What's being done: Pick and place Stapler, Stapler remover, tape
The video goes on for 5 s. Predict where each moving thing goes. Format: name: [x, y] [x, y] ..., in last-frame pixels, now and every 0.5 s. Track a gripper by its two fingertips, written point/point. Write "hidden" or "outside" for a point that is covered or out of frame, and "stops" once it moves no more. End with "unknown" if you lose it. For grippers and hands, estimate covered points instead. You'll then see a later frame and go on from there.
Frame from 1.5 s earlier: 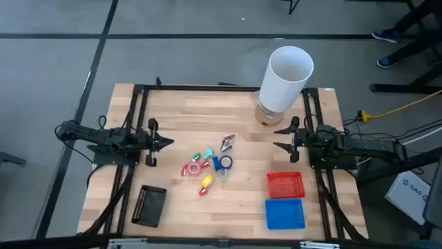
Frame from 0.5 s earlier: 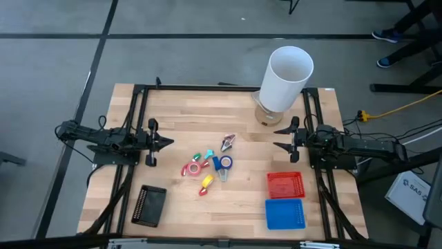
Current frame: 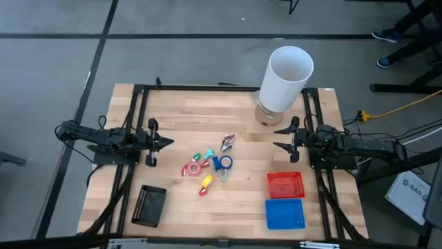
robot's right gripper: [273, 143]/[273, 133] [273, 143]/[273, 133] [273, 143]/[273, 133] [274, 145]/[274, 135] [260, 162]/[257, 151] [232, 168]/[229, 157] [220, 171]/[218, 160] [221, 172]/[217, 162] [232, 171]/[227, 162] [232, 169]/[226, 161] [229, 165]/[228, 164]

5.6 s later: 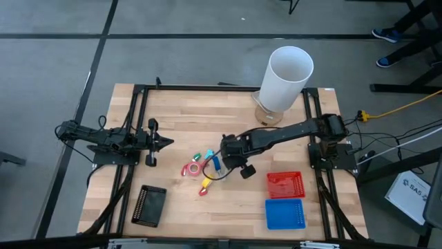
purple tape roll: hidden hidden hidden [274, 158] [280, 164] [282, 171] hidden hidden hidden hidden hidden
robot's right gripper: [233, 162]/[232, 160] [241, 155]/[241, 153] [260, 156]/[261, 154] [272, 163]/[273, 161] [277, 168]/[278, 166] [279, 175]/[281, 174] [281, 182]/[283, 181] [277, 184]/[279, 183] [272, 186]/[274, 185] [270, 185]/[275, 182] [268, 186]/[272, 183]

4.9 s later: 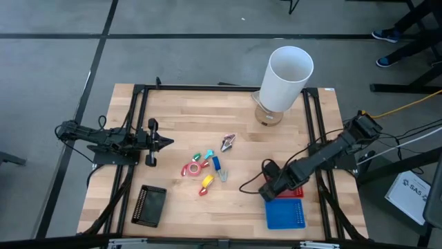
blue tape roll: [216, 163] [216, 163] [216, 163] [216, 163] [216, 163] [216, 163] [216, 163] [216, 163] [214, 164] [208, 166] [207, 165]
robot's right gripper: [270, 187]/[274, 184] [256, 175]/[259, 171] [228, 159]/[229, 153] [219, 154]/[219, 147] [212, 159]/[211, 153] [212, 156]/[212, 150] [218, 158]/[217, 152] [221, 159]/[217, 154] [220, 162]/[214, 155] [213, 163]/[208, 157] [207, 165]/[203, 159]

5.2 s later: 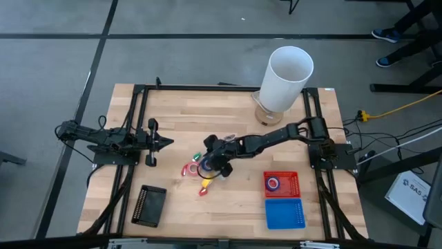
blue tape roll: [207, 165] [210, 161] [203, 177] [201, 183] [202, 187] stops
yellow tape roll: [207, 181] [207, 181] [204, 189] [196, 190] [186, 189] [177, 184] [171, 178] [166, 173] [163, 171] stops
small red stapler: [203, 192] [203, 192] [200, 200] [197, 205] [194, 209] stops
robot's right gripper: [207, 161]/[204, 155] [208, 157]/[207, 157] [214, 148]/[214, 148] [215, 148]/[215, 148] [209, 171]/[209, 170] [206, 179]/[205, 178] [205, 194]/[205, 193] [202, 195]/[201, 194] [207, 199]/[204, 193] [205, 199]/[202, 193] [205, 194]/[202, 189]

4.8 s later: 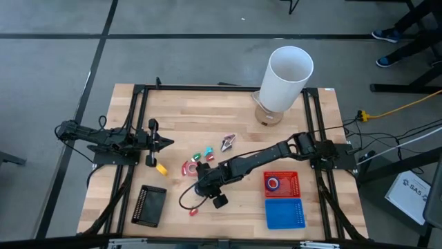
robot's right gripper: [204, 194]/[201, 189] [205, 193]/[202, 188] [205, 195]/[202, 189] [206, 197]/[204, 192] [206, 193]/[205, 192] [210, 188]/[210, 186] [221, 184]/[221, 183] [244, 175]/[244, 173] [263, 176]/[264, 175] [269, 180]/[270, 180] [271, 180]/[272, 180]

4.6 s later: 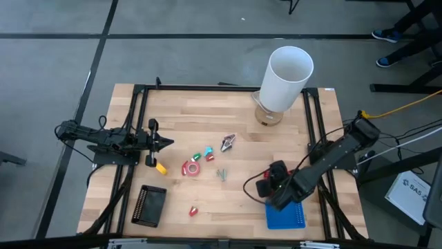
robot's right gripper: [269, 180]/[270, 180] [271, 181]/[273, 180] [268, 180]/[270, 179] [267, 181]/[272, 179] [261, 184]/[265, 182] [233, 176]/[235, 171] [217, 158]/[218, 152] [213, 156]/[214, 150] [205, 156]/[205, 150] [208, 153]/[207, 148] [215, 154]/[213, 149]

